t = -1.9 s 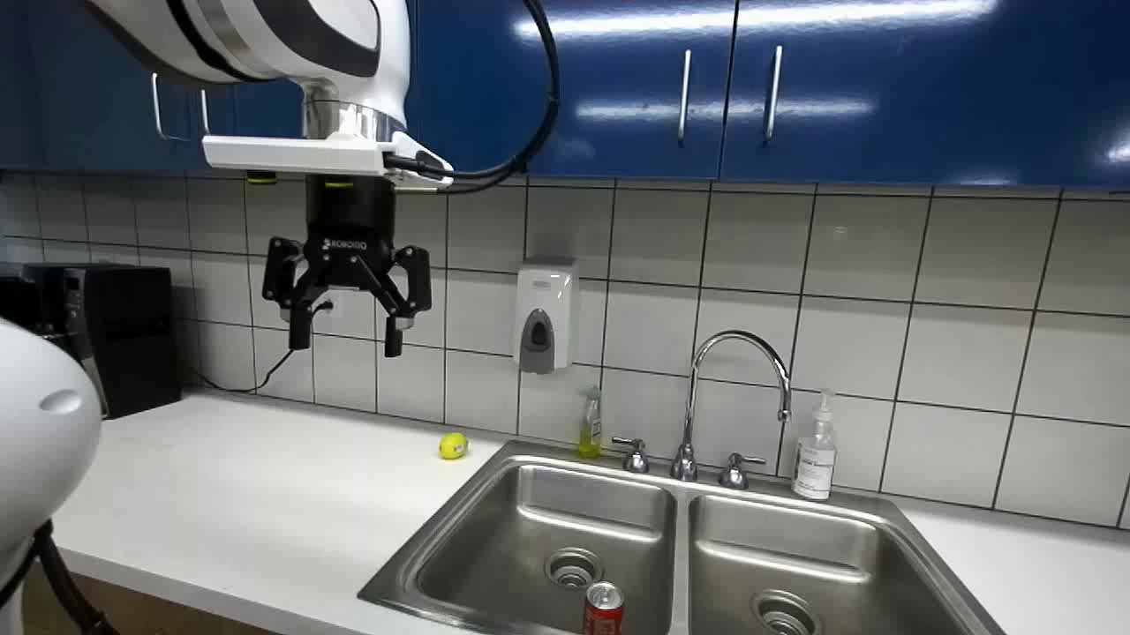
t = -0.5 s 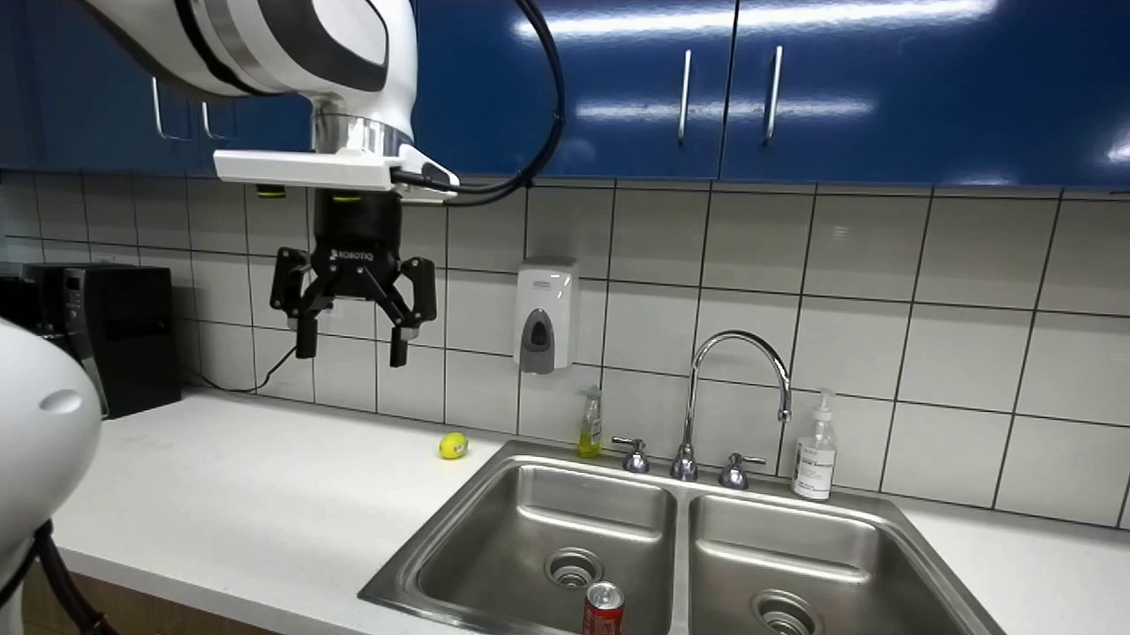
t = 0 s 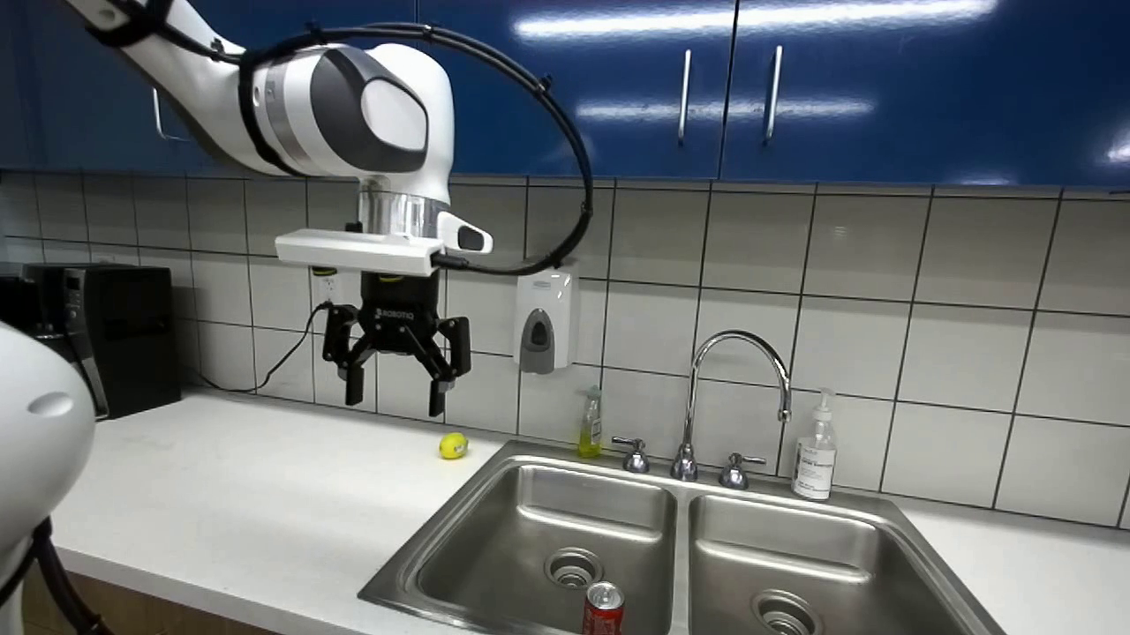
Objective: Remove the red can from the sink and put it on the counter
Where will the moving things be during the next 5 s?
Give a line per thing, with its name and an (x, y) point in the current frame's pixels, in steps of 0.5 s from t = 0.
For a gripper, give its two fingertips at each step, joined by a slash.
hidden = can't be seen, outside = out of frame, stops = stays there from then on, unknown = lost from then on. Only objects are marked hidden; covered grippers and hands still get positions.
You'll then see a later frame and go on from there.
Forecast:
gripper: (434, 411)/(356, 403) (488, 459)/(417, 451) (541, 505)/(474, 496) (578, 540)/(513, 531) (600, 562)/(536, 553) (608, 589)/(545, 578) (611, 592)/(548, 581) (611, 592)/(548, 581) (617, 603)/(554, 590) (604, 603)/(544, 589) (614, 600)/(555, 586)

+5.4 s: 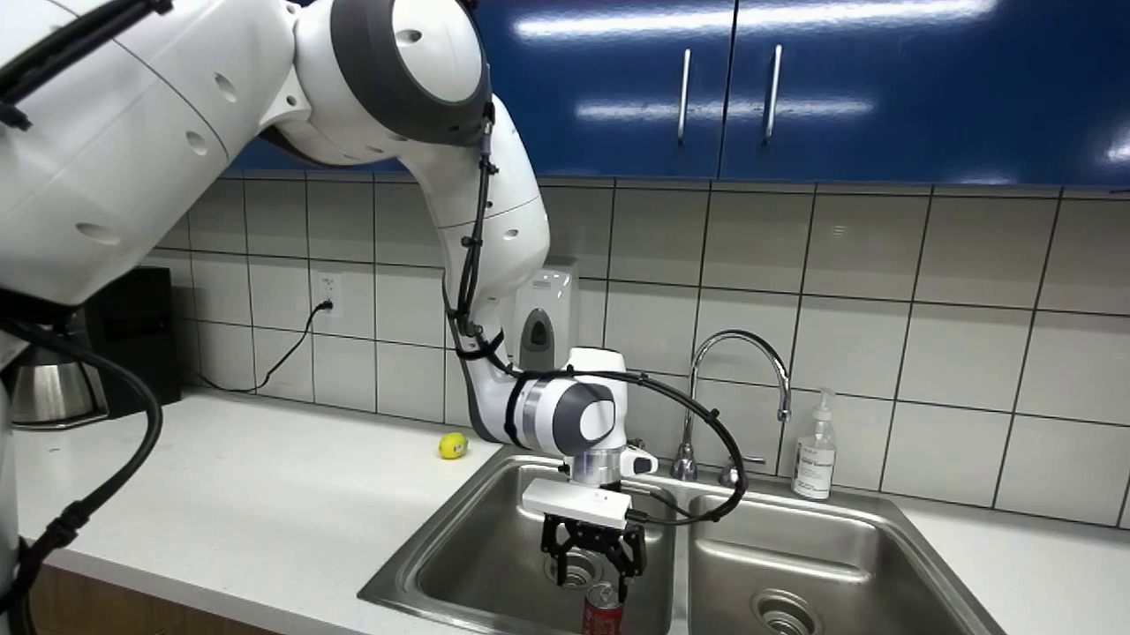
red soda can: (602, 621) (602, 621) (602, 621) (603, 621) (603, 621) (603, 615) (603, 594) (599, 570) (578, 554) (556, 536) (533, 512)
gripper: (621, 599)/(563, 586) (630, 609)/(573, 596) (633, 622)/(576, 607) (634, 624)/(577, 609) (623, 628)/(585, 618) (623, 626)/(585, 616) (622, 599)/(585, 591) (624, 570)/(588, 563) (609, 550)/(572, 547) (574, 531)/(536, 530) (554, 508)/(515, 510)

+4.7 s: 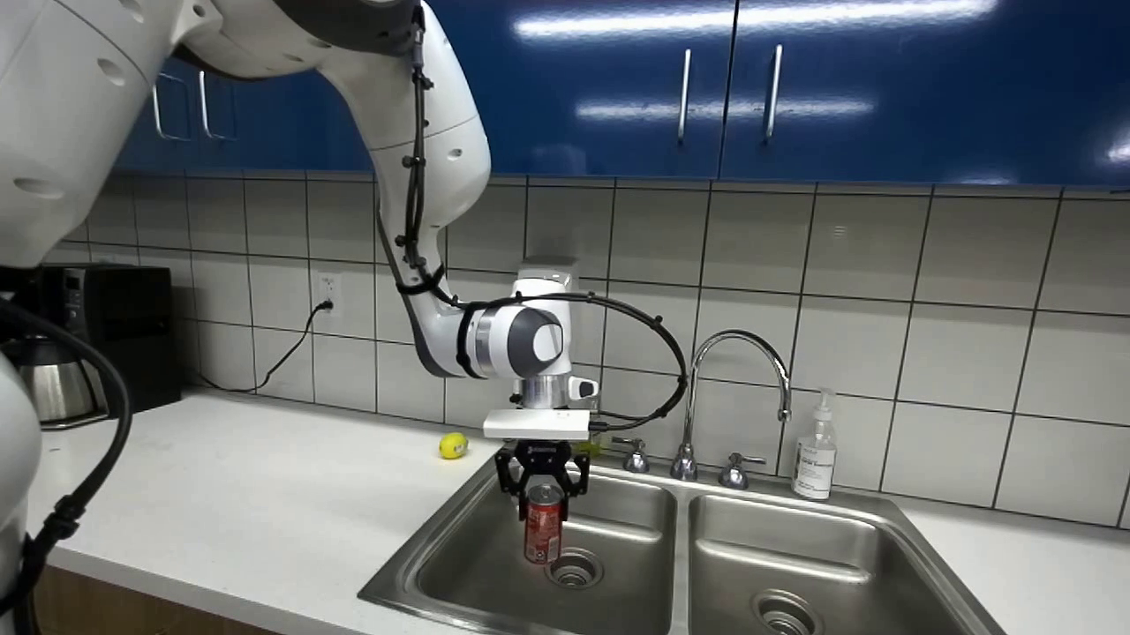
red soda can: (544, 522) (518, 505) (478, 494) (435, 488) (399, 485) (373, 492) (346, 500) stops
gripper: (564, 520)/(526, 520) (541, 501)/(502, 504) (498, 486)/(458, 491) (456, 476)/(416, 483) (421, 474)/(382, 483) (387, 477)/(346, 487) (360, 486)/(320, 496) (363, 485)/(324, 495) (375, 479)/(319, 493) (379, 472)/(323, 486) (382, 456)/(327, 471)

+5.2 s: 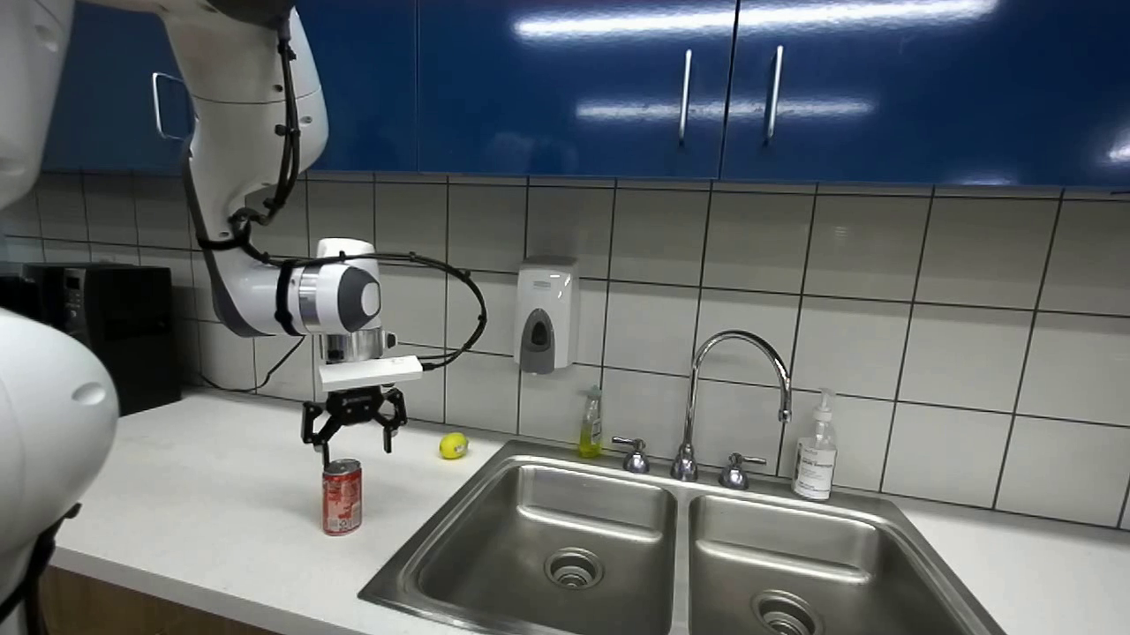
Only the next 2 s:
gripper: (384, 451)/(329, 465) (402, 442)/(347, 456) (443, 442)/(386, 453) (484, 453)/(425, 460) (515, 474)/(452, 477)

